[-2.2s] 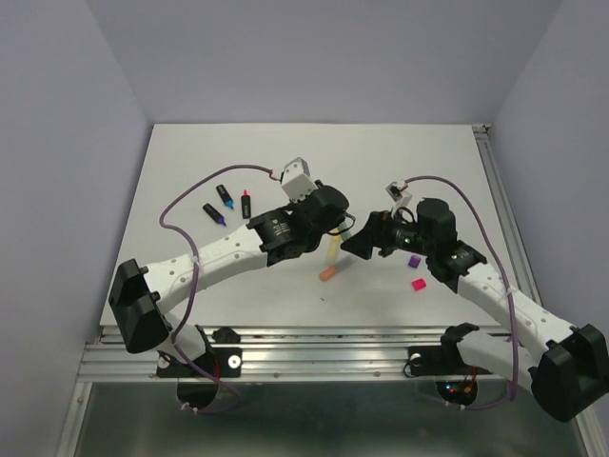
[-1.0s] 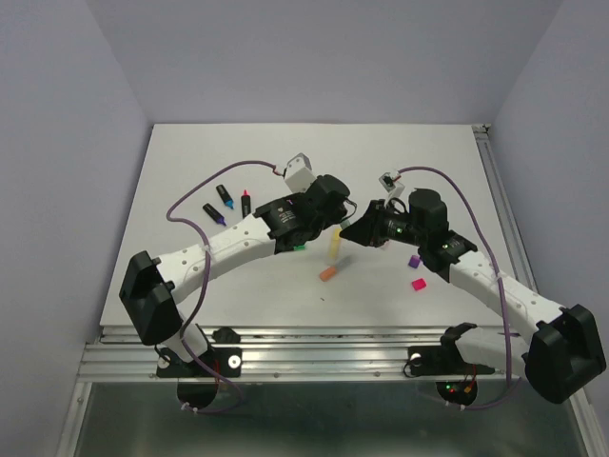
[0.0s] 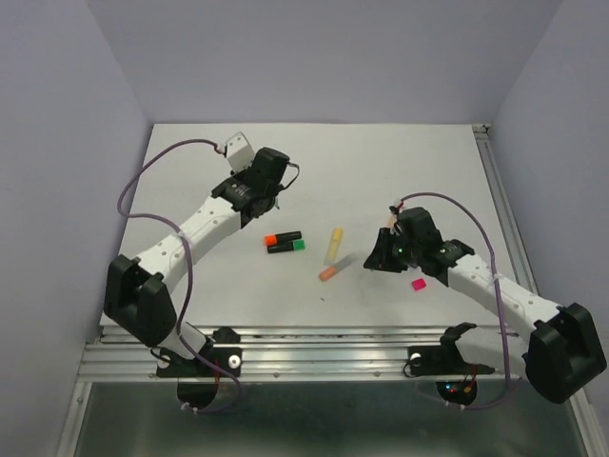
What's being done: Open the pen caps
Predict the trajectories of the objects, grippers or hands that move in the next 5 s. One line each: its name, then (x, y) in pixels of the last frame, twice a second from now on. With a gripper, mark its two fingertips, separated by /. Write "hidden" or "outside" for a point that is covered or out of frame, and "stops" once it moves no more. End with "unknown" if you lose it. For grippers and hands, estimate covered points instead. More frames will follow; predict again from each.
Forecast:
pale green highlighter: (274, 195) (247, 234) (245, 240) (235, 243) (233, 235) (235, 232) (235, 232) hidden (235, 232) hidden hidden
robot's left gripper: (260, 188)/(267, 183) (238, 225)/(246, 221) (237, 234)/(245, 230) (227, 240)/(234, 236) (225, 228)/(232, 225) (225, 229)/(241, 222) (241, 222)/(270, 212) (293, 228)/(323, 229) (317, 241)/(344, 247) (321, 245)/(340, 249) (326, 245)/(333, 247)
robot's right gripper: (363, 265)/(369, 266) (393, 258)/(400, 259) (395, 260)/(403, 261) (385, 258)/(408, 261) (377, 242)/(408, 246) (380, 245)/(411, 248) stops

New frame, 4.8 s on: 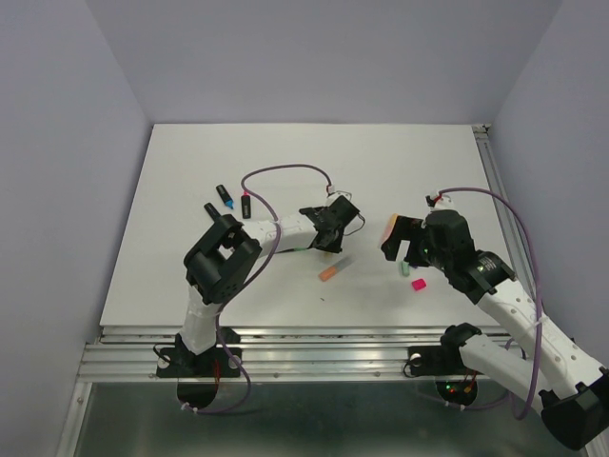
pale yellow highlighter: (333, 243) (343, 235) (353, 227) (361, 234) hidden (362, 245) (362, 290) hidden hidden hidden hidden
yellow cap: hidden hidden (360, 214) (364, 223) hidden (366, 232) (388, 201) hidden (410, 236) (409, 245) (409, 244)
robot's left gripper: (327, 246)/(333, 247) (321, 240)/(329, 241) (344, 229)/(352, 232) (354, 238)/(362, 241) (359, 235)/(368, 238) (357, 246)/(365, 248) (357, 303)/(365, 307) (337, 268)/(346, 269) (257, 227)/(265, 224) (232, 226)/(240, 222) (231, 228)/(238, 224)
robot's right gripper: (383, 245)/(415, 249) (381, 238)/(411, 243) (361, 224)/(386, 229) (358, 215)/(378, 222) (363, 216)/(368, 218) (364, 220)/(369, 221) (393, 185)/(399, 189) (403, 194)/(409, 197) (411, 229)/(417, 233) (409, 240)/(415, 243) (402, 227)/(424, 239)

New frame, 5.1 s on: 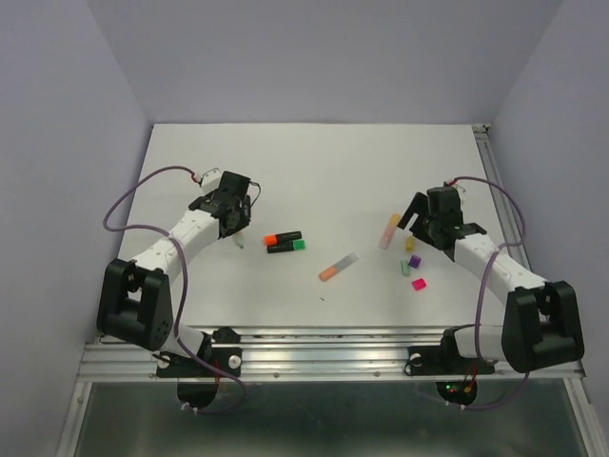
translucent grey highlighter with orange tip: (338, 267) (338, 267) (338, 267) (338, 267) (338, 267) (338, 267) (338, 267) (338, 265) (341, 252) (342, 216) (340, 219)
pale orange cap: (327, 274) (327, 274) (327, 274) (327, 274) (327, 274) (327, 274) (327, 274) (329, 276) (335, 265) (343, 229) (343, 232)
robot's left gripper: (229, 228)/(237, 224) (216, 234)/(223, 230) (212, 242)/(224, 235) (223, 229)/(251, 215) (298, 238)/(327, 243) (333, 248)/(359, 261) (332, 257)/(353, 268) (338, 259)/(345, 263) (342, 246)/(346, 247) (337, 206)/(344, 204) (333, 213)/(340, 210)
robot's right gripper: (401, 221)/(426, 235) (400, 215)/(427, 229) (399, 217)/(426, 231) (399, 217)/(426, 231) (399, 218)/(426, 231) (399, 218)/(426, 232) (399, 218)/(426, 232) (399, 220)/(426, 233) (394, 222)/(422, 233) (357, 240)/(378, 241) (342, 241)/(359, 235)

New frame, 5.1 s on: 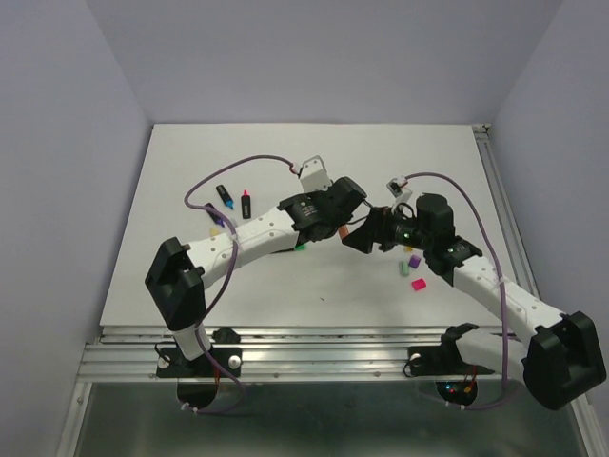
translucent grey highlighter with orange tip: (340, 220) (341, 217) (336, 214) (314, 202) (282, 202) (260, 230) (241, 238) (220, 234) (198, 234) stops
pale orange cap: (344, 232) (344, 230) (343, 235) (344, 255) (348, 272) hidden hidden (394, 266) stops
robot's left gripper: (334, 214)/(340, 211) (334, 216)/(341, 212) (332, 213)/(339, 210) (282, 180)/(287, 174) (273, 193)/(280, 189) (253, 230)/(260, 227) (232, 234)/(238, 230) (207, 231)/(212, 227) (187, 234)/(193, 230) (188, 237)/(201, 227) (201, 220)/(227, 204)
robot's right gripper: (341, 241)/(358, 235) (334, 239)/(343, 238) (334, 238)/(338, 238) (336, 281)/(338, 280) (354, 269)/(360, 269) (389, 266)/(396, 267) (389, 263)/(405, 264) (376, 247)/(409, 250) (377, 249)/(410, 252) (383, 248)/(416, 251) (384, 248)/(418, 252)

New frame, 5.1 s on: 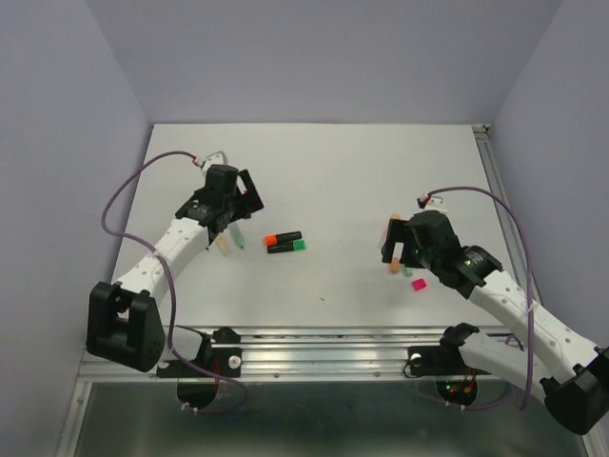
black highlighter with green cap: (285, 247) (285, 247) (286, 247) (288, 247) (291, 248) (296, 250) (308, 251) (325, 251) (333, 253) (340, 257) (341, 259)
robot's left gripper: (226, 213)/(254, 201) (267, 231)/(295, 232) (272, 236)/(299, 239) (271, 246)/(298, 248) (277, 248)/(302, 252) (292, 250)/(299, 252) (297, 257)/(305, 258) (324, 248)/(332, 251) (331, 256)/(339, 259) (337, 253)/(345, 257) (339, 263)/(347, 266)
robot's right gripper: (383, 248)/(417, 252) (380, 250)/(413, 253) (381, 250)/(414, 253) (381, 250)/(414, 253) (381, 250)/(414, 253) (381, 250)/(414, 253) (379, 246)/(411, 249) (349, 231)/(374, 236) (335, 227)/(355, 233) (335, 239)/(340, 240) (340, 243)/(344, 244)

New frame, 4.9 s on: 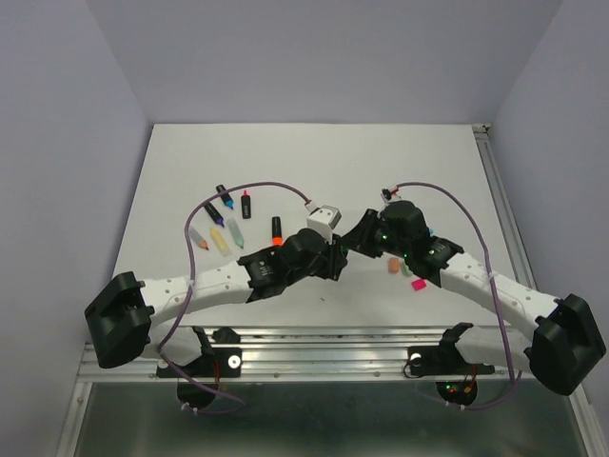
black highlighter with green cap: (341, 258) (344, 263) (363, 242) (384, 218) (372, 222) (366, 234) (365, 235) (362, 234) (360, 236) (351, 232) (338, 218)
robot's left gripper: (338, 258)/(346, 261) (341, 266)/(350, 268) (345, 270)/(354, 271) (345, 327)/(345, 327) (338, 280)/(369, 291) (348, 234)/(376, 247) (357, 226)/(381, 238) (369, 240)/(379, 247) (370, 243)/(371, 244) (360, 246)/(362, 248) (346, 228)/(349, 229)
robot's right gripper: (339, 239)/(343, 240) (344, 244)/(348, 246) (349, 247)/(352, 250) (390, 198)/(393, 201) (371, 195)/(375, 196) (361, 217)/(364, 218) (358, 218)/(360, 218) (357, 212)/(358, 212) (357, 215)/(358, 215) (352, 215)/(353, 215) (340, 195)/(341, 196)

